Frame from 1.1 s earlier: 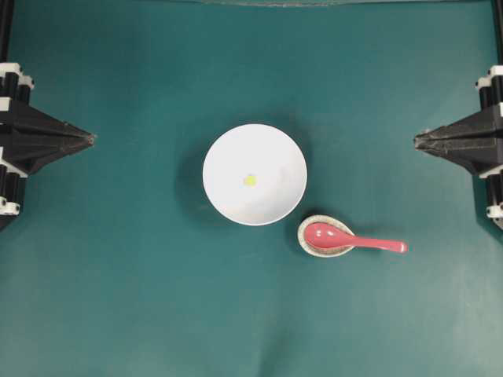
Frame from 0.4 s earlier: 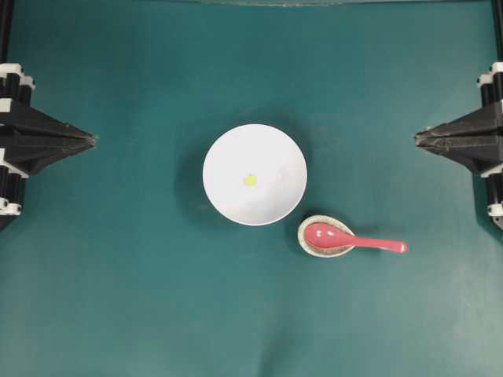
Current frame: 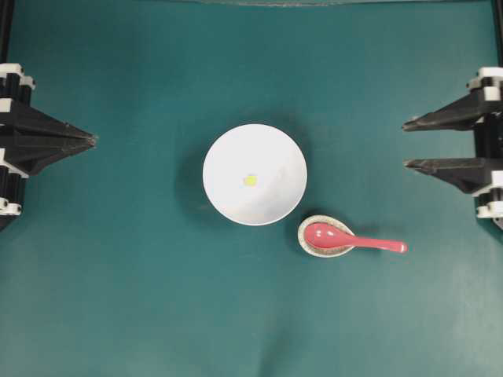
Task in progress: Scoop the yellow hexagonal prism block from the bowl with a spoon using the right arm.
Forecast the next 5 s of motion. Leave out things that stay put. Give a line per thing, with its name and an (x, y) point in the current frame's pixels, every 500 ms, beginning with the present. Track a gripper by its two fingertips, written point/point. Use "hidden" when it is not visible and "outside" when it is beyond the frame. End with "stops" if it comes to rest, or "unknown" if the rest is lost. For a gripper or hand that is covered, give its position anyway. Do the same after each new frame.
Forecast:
red soup spoon: (351, 239) (351, 239) (351, 239) (351, 239) (351, 239) (351, 239) (351, 239) (349, 240) (348, 241) (347, 234) (330, 218)
robot's right gripper: (417, 178)/(412, 115) (370, 196)/(367, 143) (360, 231)/(358, 183) (362, 254)/(362, 207) (370, 265)/(373, 220) (368, 262)/(372, 218) (368, 262)/(373, 218) (368, 258)/(371, 224) (367, 258)/(369, 230) (372, 250)/(374, 222) (351, 235)/(353, 206)

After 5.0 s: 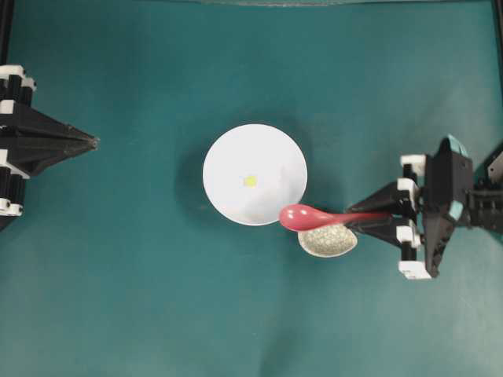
red soup spoon: (329, 218) (309, 188) (294, 178) (286, 179) (274, 178) (261, 175) (252, 169) (243, 160) (235, 149) (252, 132) (268, 122)
yellow hexagonal prism block: (250, 181) (250, 181) (250, 181) (250, 181) (242, 179) (231, 174) (222, 169) (213, 161) (205, 151) (221, 133) (237, 122)
robot's right gripper: (350, 234)/(352, 205) (334, 198)/(335, 171) (319, 190)/(318, 163) (307, 183)/(308, 156) (298, 184)/(299, 158) (278, 182)/(279, 156) (269, 176)/(271, 150) (263, 168)/(266, 141) (258, 166)/(260, 138) (267, 144)/(271, 112) (311, 135)/(314, 101)

